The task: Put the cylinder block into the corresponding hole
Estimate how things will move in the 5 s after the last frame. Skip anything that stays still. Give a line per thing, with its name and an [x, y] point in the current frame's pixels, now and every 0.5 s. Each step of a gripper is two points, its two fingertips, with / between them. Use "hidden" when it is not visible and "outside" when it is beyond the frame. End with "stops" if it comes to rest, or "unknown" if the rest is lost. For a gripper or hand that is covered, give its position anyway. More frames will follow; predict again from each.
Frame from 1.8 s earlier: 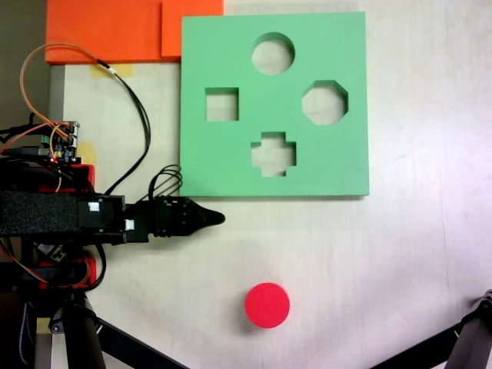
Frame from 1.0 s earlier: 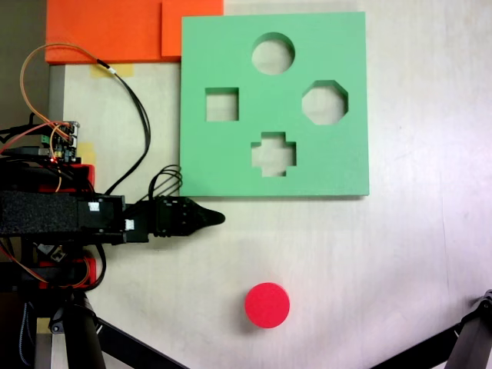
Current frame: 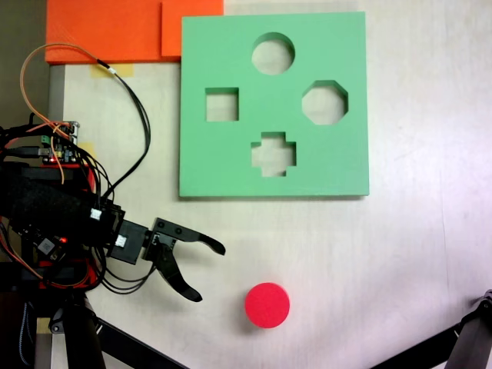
red cylinder block: [268, 305] [268, 305] [268, 305] [272, 306] [276, 306] [276, 304] [271, 298] [267, 291] [260, 254] [262, 160] [268, 76]
gripper: [220, 283]/[214, 251] [218, 302]/[223, 254] [252, 320]/[255, 266] [278, 330]/[280, 276] [286, 332]/[289, 279] [301, 327]/[303, 287] [305, 323]/[306, 290] [297, 319]/[297, 286] [273, 273]/[270, 243] [289, 154]/[280, 133] [293, 66]/[269, 63]

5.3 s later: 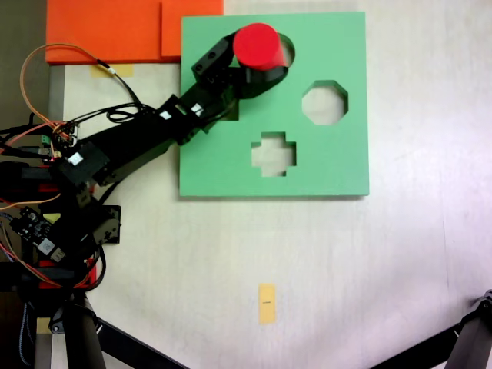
red cylinder block: [260, 48] [268, 44] [270, 39] [272, 39] [272, 43] [274, 48] stops
gripper: [282, 40]/[257, 41] [290, 33]/[263, 37] [291, 27]/[263, 32] [294, 28]/[266, 33] [295, 37]/[263, 43] [279, 60]/[245, 60] [275, 121]/[251, 108] [265, 198]/[250, 186] [247, 224]/[215, 221] [218, 221]/[185, 221] [218, 217]/[186, 219]

